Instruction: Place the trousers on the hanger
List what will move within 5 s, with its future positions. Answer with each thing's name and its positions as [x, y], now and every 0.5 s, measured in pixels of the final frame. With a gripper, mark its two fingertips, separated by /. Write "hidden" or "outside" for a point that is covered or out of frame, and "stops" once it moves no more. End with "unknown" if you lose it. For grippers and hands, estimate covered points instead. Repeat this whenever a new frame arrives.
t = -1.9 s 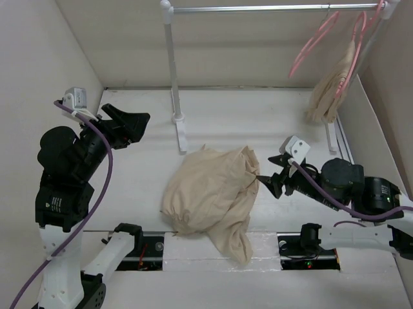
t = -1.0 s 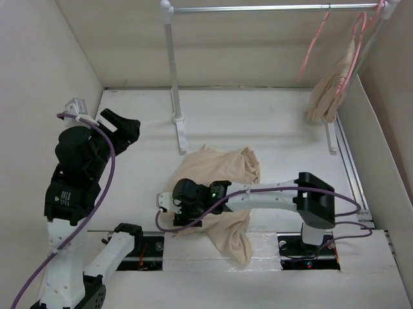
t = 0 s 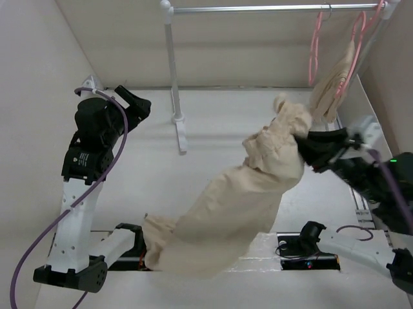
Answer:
beige trousers: [232, 198] [221, 232] [221, 232] [221, 231] [223, 230] [196, 175] [205, 181] [212, 186] [214, 187] [214, 187] [223, 174]
robot's left gripper: [132, 114]/[149, 102] [168, 146]/[183, 140] [180, 184]/[197, 179] [188, 209]/[207, 210] [199, 217]/[203, 217] [144, 128]/[146, 126] [111, 118]/[116, 114] [128, 146]/[145, 134] [146, 167]/[162, 159] [140, 170]/[159, 159] [138, 161]/[156, 150]
robot's right gripper: [286, 130]/[290, 126] [272, 165]/[277, 162] [226, 180]/[238, 165] [245, 160]/[245, 160] [291, 157]/[291, 157] [281, 130]/[281, 130] [293, 164]/[301, 161] [286, 166]/[286, 166] [267, 168]/[279, 166] [268, 165]/[270, 165] [294, 133]/[294, 133]

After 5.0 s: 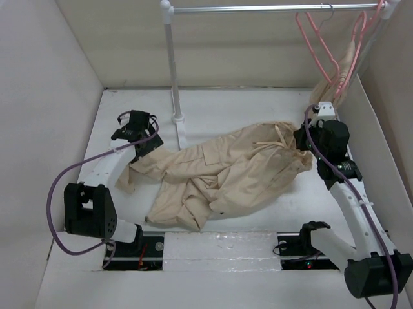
beige trousers: [224, 173] [228, 174] [225, 175] [223, 173] [223, 162] [225, 153] [235, 173] [231, 169] [224, 170] [223, 170] [227, 164]
robot's left gripper: [138, 158]/[157, 147] [134, 179]/[147, 157] [133, 185]/[131, 161] [126, 172]/[126, 169] [87, 88]/[88, 86] [59, 79]/[59, 77] [95, 113]/[97, 110] [115, 130]/[131, 118] [120, 157]/[133, 147] [124, 149]/[131, 143] [114, 121]/[115, 119]
robot's right gripper: [296, 132]/[296, 132] [298, 137]/[298, 137] [280, 151]/[280, 151] [276, 157]/[276, 157] [289, 118]/[289, 118] [319, 126]/[319, 126] [304, 125]/[304, 125] [315, 120]/[315, 120] [295, 132]/[295, 132] [291, 144]/[291, 144] [303, 127]/[303, 127]

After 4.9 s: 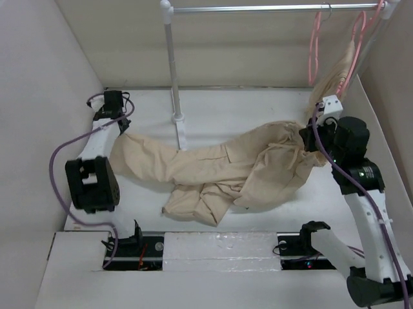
beige trousers: [228, 166] [222, 148] [226, 152] [227, 155] [226, 155] [226, 155] [226, 155] [225, 149] [219, 148] [211, 148] [208, 149]
robot's left gripper: [119, 130]/[120, 129] [57, 97]/[58, 94] [100, 113]/[101, 112] [121, 124]/[134, 115] [182, 192]/[195, 188] [175, 223]/[185, 211] [176, 219]/[183, 209] [173, 169]/[174, 167] [125, 134]/[126, 132] [103, 129]/[104, 127] [93, 132]/[94, 130]
robot's right gripper: [300, 130]/[300, 130] [352, 132]/[352, 132] [321, 124]/[321, 124] [301, 115]/[319, 116] [279, 153]/[279, 153] [272, 169]/[276, 167] [272, 176]/[275, 173] [273, 180]/[281, 175] [273, 180]/[287, 175] [276, 176]/[290, 172] [275, 175]/[293, 170]

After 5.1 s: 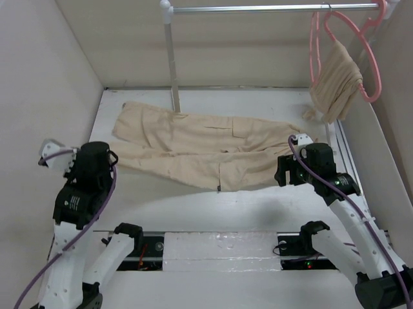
beige trousers: [207, 149] [211, 153] [211, 153] [214, 153] [209, 154] [207, 149] [210, 141] [211, 137] stops
robot's left gripper: [93, 154]/[94, 152] [100, 161]/[101, 159] [107, 147]/[108, 145] [96, 140]/[97, 138] [82, 140]/[83, 138] [94, 118]/[95, 117] [100, 92]/[101, 91] [108, 97]/[116, 90] [102, 99]/[106, 96] [111, 126]/[116, 120] [120, 125]/[124, 120]
robot's right gripper: [275, 176]/[292, 172] [293, 171]/[308, 175] [300, 179]/[310, 188] [311, 177]/[311, 177] [316, 170]/[316, 170] [309, 165]/[309, 165] [308, 146]/[308, 146] [299, 129]/[309, 133] [284, 133]/[291, 134] [284, 145]/[284, 145] [278, 152]/[280, 152]

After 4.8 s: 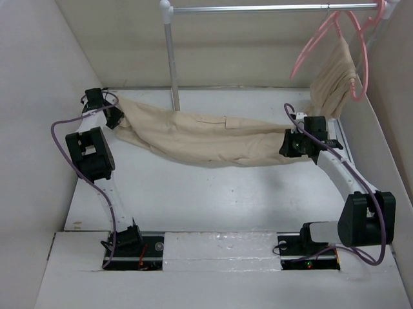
beige trousers: [211, 136] [210, 136] [209, 136] [208, 136] [208, 136] [208, 136] [208, 136] [210, 143] [206, 166] [204, 172] [205, 173]
robot's left gripper: [118, 123]/[123, 117] [120, 124]/[121, 123] [100, 118]/[101, 117] [98, 136]/[106, 125] [116, 148]/[124, 135] [120, 141]/[124, 134] [121, 138]/[121, 136] [113, 147]/[114, 145] [99, 173]/[99, 171] [109, 144]/[122, 129] [174, 150]/[190, 144]
robot's right gripper: [279, 152]/[281, 152] [278, 152]/[281, 151] [278, 155]/[281, 154] [278, 155]/[283, 155] [275, 156]/[284, 155] [297, 161]/[310, 171] [300, 145]/[307, 155] [311, 155]/[311, 155] [311, 182]/[311, 182] [306, 171]/[324, 182] [306, 179]/[321, 194]

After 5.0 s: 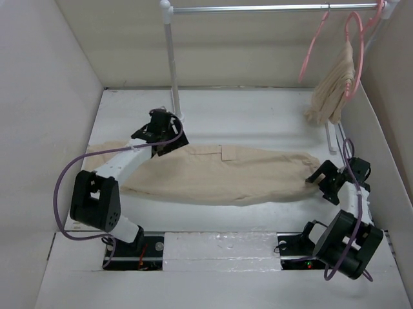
beige trousers: [203, 173] [232, 167] [250, 165] [242, 168] [213, 173] [204, 179] [198, 183] stops
robot's left gripper: [171, 149]/[187, 142] [195, 158]/[211, 158] [235, 183]/[250, 190] [199, 129]/[217, 125] [137, 118]/[155, 107] [128, 125]/[146, 114] [161, 161]/[180, 158] [186, 168]/[193, 167] [185, 174]/[192, 173] [209, 133]/[213, 133] [208, 146]/[210, 146]
robot's right gripper: [307, 180]/[322, 194] [308, 175]/[308, 175] [350, 112]/[352, 112] [283, 123]/[285, 123] [192, 145]/[193, 145] [152, 194]/[168, 180] [228, 174]/[233, 172] [254, 196]/[255, 196] [262, 203]/[266, 202] [277, 87]/[277, 87] [335, 39]/[356, 38]

